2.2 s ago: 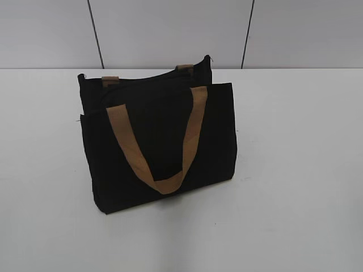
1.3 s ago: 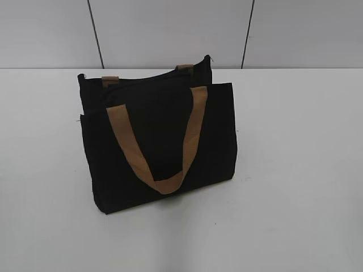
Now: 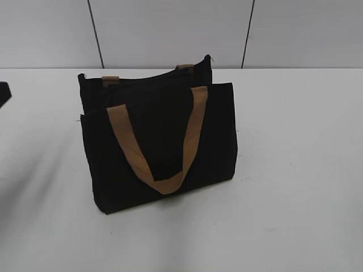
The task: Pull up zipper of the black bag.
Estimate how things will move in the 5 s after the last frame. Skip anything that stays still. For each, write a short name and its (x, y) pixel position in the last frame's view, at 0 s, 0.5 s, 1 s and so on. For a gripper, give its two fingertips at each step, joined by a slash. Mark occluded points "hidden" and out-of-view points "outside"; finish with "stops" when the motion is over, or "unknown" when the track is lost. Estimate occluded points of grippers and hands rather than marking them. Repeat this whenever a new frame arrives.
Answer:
silver zipper pull with ring: hidden hidden hidden hidden hidden hidden hidden hidden (75, 112) (77, 102) (78, 91)
robot's left gripper: outside/(5, 90) (46, 133)/(63, 139) (60, 149)/(76, 155) (71, 155)/(92, 163) (72, 153)/(93, 161) (80, 153)/(98, 161) (90, 153)/(103, 160) (95, 153)/(103, 157) (86, 126)/(87, 126) (50, 74)/(51, 74) (45, 67)/(46, 67)

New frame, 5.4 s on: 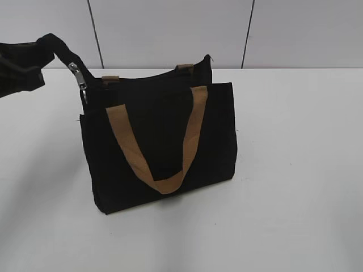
silver zipper pull with ring: (79, 83) (79, 83) (79, 83) (79, 83) (79, 83) (80, 81) (81, 76) (80, 79) (83, 85) (100, 91) (149, 83)
robot's left gripper: (46, 51)/(47, 51) (46, 53)/(47, 53) (46, 53)/(47, 53) (46, 53)/(47, 53) (46, 53)/(47, 53) (46, 53)/(47, 53) (46, 53)/(47, 53) (46, 55)/(47, 55) (42, 100)/(42, 100) (33, 126)/(34, 126) (32, 128)/(33, 129)
robot's right gripper: outside (352, 158)/outside (221, 152)/(232, 131) (116, 114)/(130, 97) (73, 108)/(90, 95) (79, 108)/(96, 96) (77, 96)/(91, 89) (86, 93)/(86, 93) (91, 95)/(91, 95) (112, 94)/(112, 94) (160, 86)/(160, 86)

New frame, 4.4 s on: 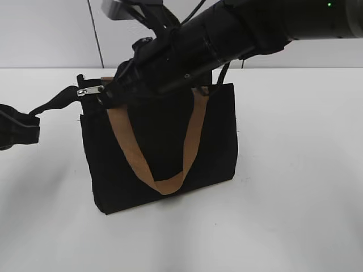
silver zipper pull with ring: (95, 92) (143, 84) (190, 76) (210, 73) (206, 80) stops
robot's left gripper: (34, 124)/(35, 124) (32, 128)/(33, 128) (31, 130)/(32, 131) (33, 131)/(34, 131) (15, 156)/(40, 154) outside/(6, 159) outside outside outside stops
robot's right gripper: (107, 96)/(107, 96) (154, 87)/(154, 87) (208, 75)/(208, 75) (221, 68)/(222, 68) (217, 84)/(231, 82) (243, 102)/(260, 96) (289, 131)/(308, 120) outside outside stops

